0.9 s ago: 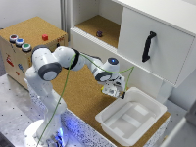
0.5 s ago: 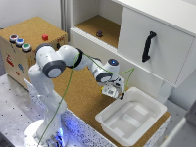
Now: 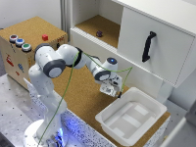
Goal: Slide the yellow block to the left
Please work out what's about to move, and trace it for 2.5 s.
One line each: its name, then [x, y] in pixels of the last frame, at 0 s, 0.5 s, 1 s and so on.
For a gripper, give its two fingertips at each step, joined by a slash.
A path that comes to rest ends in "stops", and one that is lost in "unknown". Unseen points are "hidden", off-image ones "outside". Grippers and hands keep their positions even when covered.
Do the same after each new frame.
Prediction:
yellow block: hidden [98, 89] [93, 86] [87, 82] [81, 79] [77, 77]
gripper: [108, 90]/[108, 90] [103, 87]/[103, 87] [98, 84]/[98, 84] [91, 80]/[91, 80] [85, 77]/[85, 77] [80, 74]/[80, 74]

